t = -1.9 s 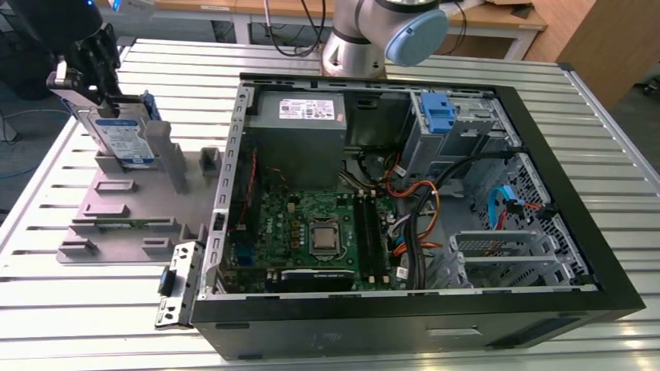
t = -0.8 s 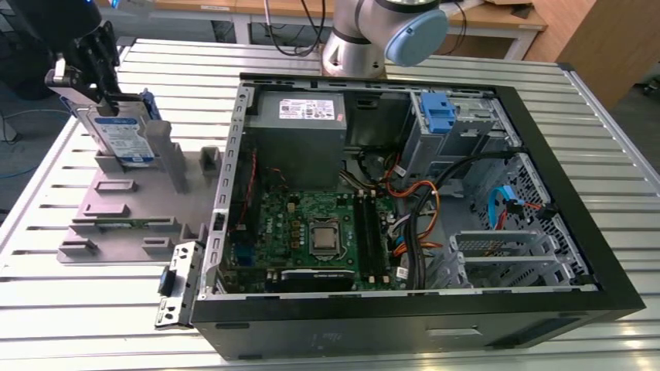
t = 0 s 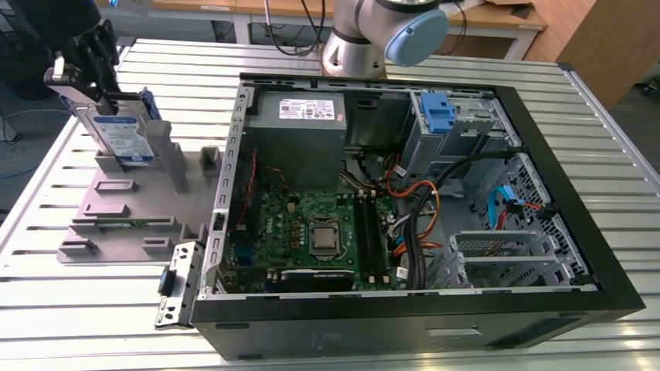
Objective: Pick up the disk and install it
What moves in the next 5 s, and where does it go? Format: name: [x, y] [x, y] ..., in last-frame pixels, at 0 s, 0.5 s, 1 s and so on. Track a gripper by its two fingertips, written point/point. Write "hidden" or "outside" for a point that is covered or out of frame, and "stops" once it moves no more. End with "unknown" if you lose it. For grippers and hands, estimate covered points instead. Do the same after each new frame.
hard disk in blue caddy: [121, 131] [118, 124] [117, 123] [117, 122] [117, 122] [115, 119] [114, 117] [112, 113] stops
black robot gripper: [107, 112]/[110, 104] [103, 104]/[106, 96] [102, 103]/[106, 95] [102, 103]/[105, 95] [101, 102]/[104, 94] [100, 100]/[103, 92] [98, 97]/[101, 88] [97, 93]/[100, 85] stops

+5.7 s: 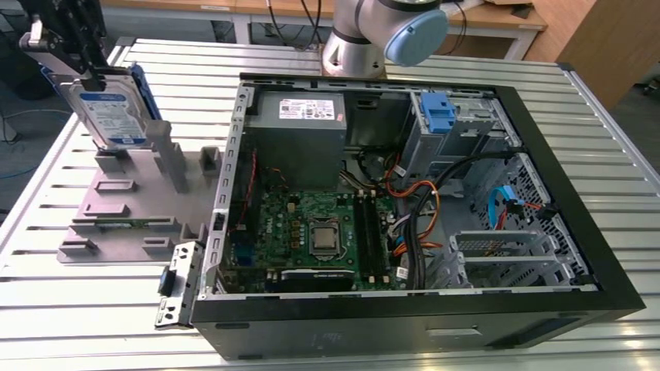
hard disk in blue caddy: [109, 110] [108, 107] [106, 104] [105, 101] [104, 98] [103, 97] [102, 96] [102, 95] [101, 94] stops
black robot gripper: [94, 89]/[97, 80] [92, 85]/[95, 77] [90, 82]/[93, 74] [88, 79]/[91, 71] [86, 76]/[89, 67] [86, 74]/[89, 66] [85, 73]/[88, 64] [84, 72]/[87, 63] [84, 70]/[87, 62] [82, 67]/[85, 58] [81, 65]/[84, 57]

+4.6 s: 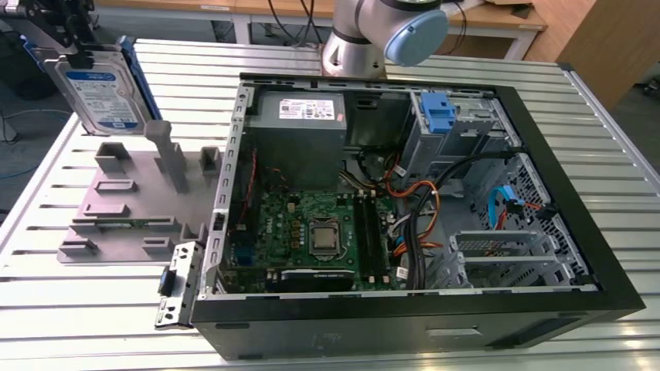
hard disk in blue caddy: [99, 91] [99, 90] [99, 89] [98, 87] [96, 84] [93, 78] [89, 72] [85, 66] stops
black robot gripper: [81, 66]/[85, 58] [81, 65]/[84, 57] [80, 64]/[83, 56] [78, 62]/[82, 53] [77, 58]/[80, 50] [73, 52]/[76, 44] [69, 44]/[72, 36] [65, 37]/[68, 28] [63, 34]/[66, 26] stops

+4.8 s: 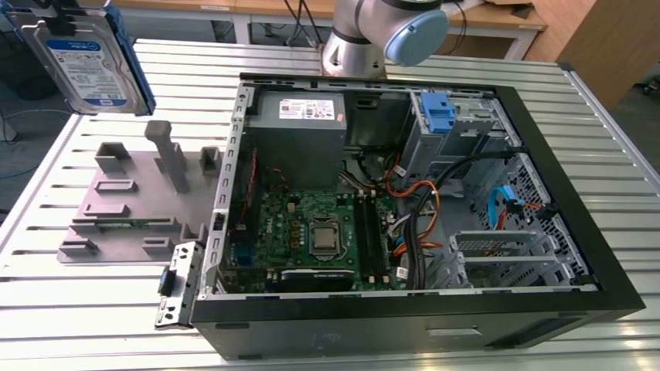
hard disk in blue caddy: [84, 63] [82, 60] [81, 57] [81, 56] [80, 55] [79, 54] stops
black robot gripper: [62, 34]/[65, 26] [60, 29]/[63, 21] [58, 26]/[62, 18] [58, 25]/[61, 17] [57, 24]/[60, 16] [56, 23]/[59, 14] [55, 22]/[58, 14] stops

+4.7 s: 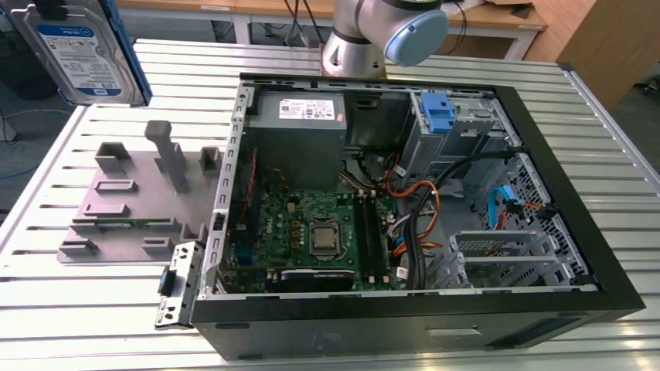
hard disk in blue caddy: [76, 49] [76, 49] [76, 49] [75, 46] [73, 44] [72, 42] [71, 40] [70, 39] [69, 37] stops
black robot gripper: [53, 18]/[56, 9] [53, 18]/[56, 9] [53, 18]/[56, 9] [50, 14]/[53, 6] [48, 11]/[51, 3] [47, 9]/[50, 2] [47, 7]/[50, 0] [45, 6]/[48, 0] [44, 3]/[47, 0] outside outside

